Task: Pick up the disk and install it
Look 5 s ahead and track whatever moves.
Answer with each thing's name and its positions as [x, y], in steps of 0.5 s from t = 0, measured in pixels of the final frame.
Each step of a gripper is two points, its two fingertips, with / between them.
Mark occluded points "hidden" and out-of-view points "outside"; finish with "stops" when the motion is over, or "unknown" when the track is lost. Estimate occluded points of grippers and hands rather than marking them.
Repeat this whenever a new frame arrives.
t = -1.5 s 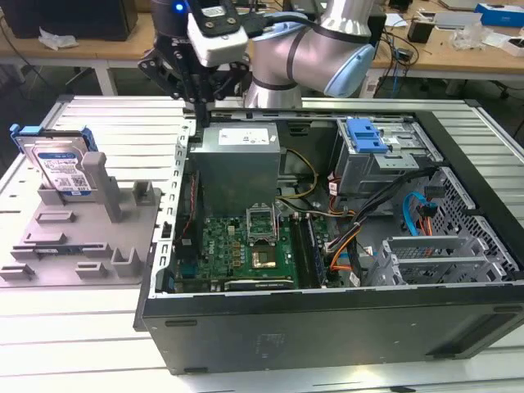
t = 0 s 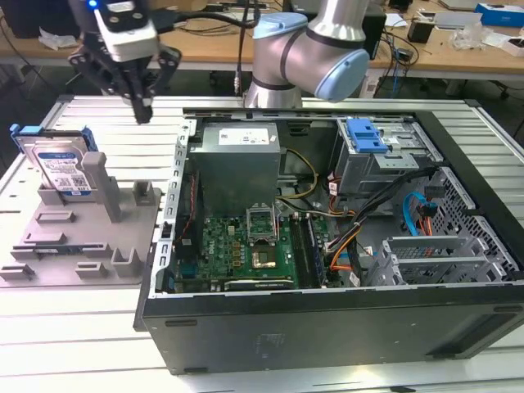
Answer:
gripper: [142, 122]/[141, 122] [124, 121]/[123, 121] [95, 119]/[94, 119] [79, 116]/[79, 116] [69, 112]/[68, 112] [63, 109]/[63, 109] [63, 109]/[63, 109] [63, 109]/[63, 109] [62, 110]/[62, 110] stops

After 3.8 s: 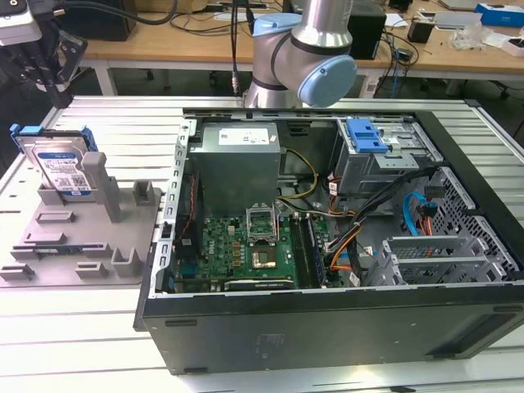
gripper: [63, 109]/[63, 109] [61, 110]/[60, 110] [59, 110]/[59, 110] [59, 110]/[58, 110] [68, 108]/[47, 110] [71, 107]/[42, 110] [71, 106]/[42, 111] stops

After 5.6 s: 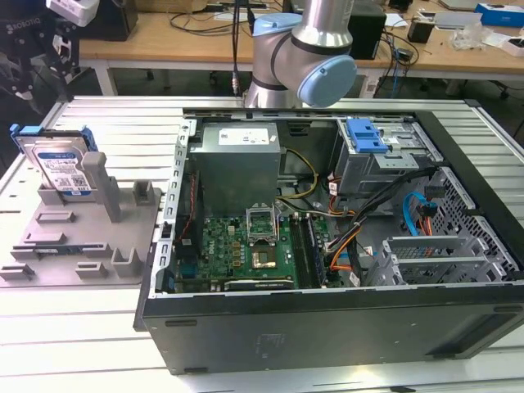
gripper: [65, 104]/[41, 116] [63, 103]/[42, 116] [63, 103]/[42, 117] [63, 104]/[43, 117] [63, 104]/[45, 118] [59, 107]/[41, 121] [58, 107]/[42, 121] [57, 108]/[44, 122] [57, 108]/[46, 123] [46, 111]/[34, 125] [36, 113]/[24, 127]

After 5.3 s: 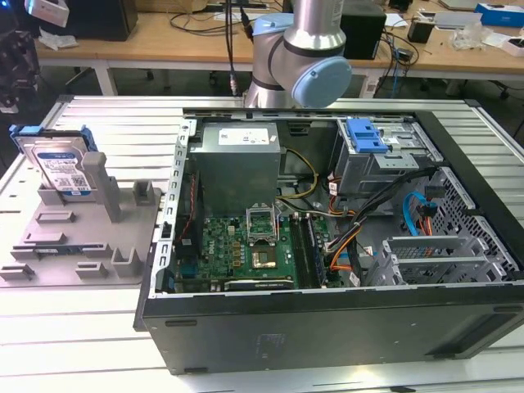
gripper: [35, 114]/[24, 129] [34, 117]/[24, 132] [32, 119]/[23, 134] [32, 122]/[23, 137] [33, 125]/[24, 140] [33, 125]/[24, 140] [34, 125]/[25, 141] [35, 127]/[26, 142] [36, 129]/[27, 144] [38, 131]/[29, 146] [39, 132]/[30, 148]

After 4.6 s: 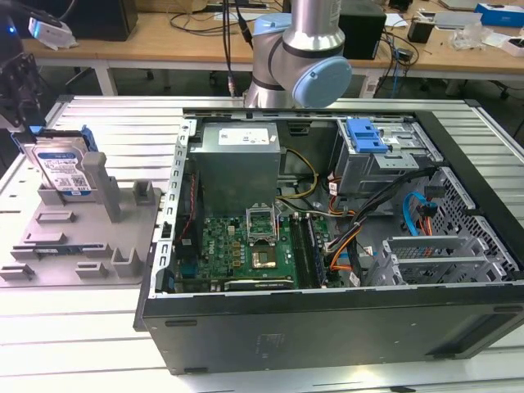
gripper: [38, 131]/[29, 146] [39, 133]/[30, 148] [40, 134]/[31, 149] [41, 136]/[32, 151] [42, 138]/[33, 153] [42, 139]/[34, 154] stops

